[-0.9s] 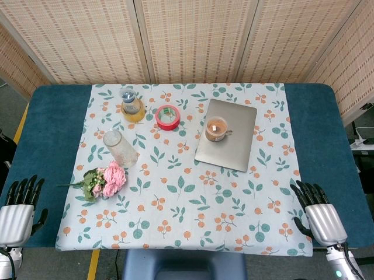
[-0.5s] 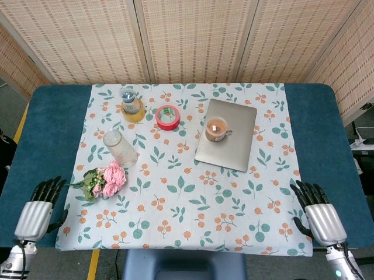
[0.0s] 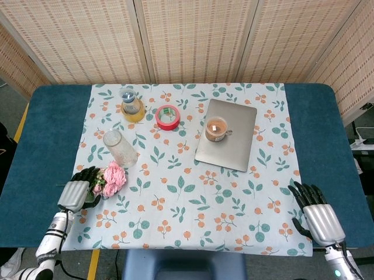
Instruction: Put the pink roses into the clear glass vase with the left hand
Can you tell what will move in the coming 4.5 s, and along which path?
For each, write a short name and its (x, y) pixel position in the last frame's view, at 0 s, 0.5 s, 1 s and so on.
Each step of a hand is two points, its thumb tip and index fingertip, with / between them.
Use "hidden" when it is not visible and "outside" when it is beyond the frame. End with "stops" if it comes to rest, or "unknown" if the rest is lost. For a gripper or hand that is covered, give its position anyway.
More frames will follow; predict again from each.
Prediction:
pink rose bouquet: (102, 181) (106, 181) (96, 184) (84, 164) (58, 112) (90, 112) (108, 123) (111, 129) (111, 135) (109, 136)
left robot hand: (99, 196)/(99, 169) (112, 195)/(115, 163) (100, 188)/(102, 169) (85, 173)/(82, 160) (74, 118)/(70, 100) (102, 119)/(99, 99) (113, 133)/(113, 105) (113, 147)/(108, 117) (93, 161)/(82, 127) (77, 186)/(69, 155)

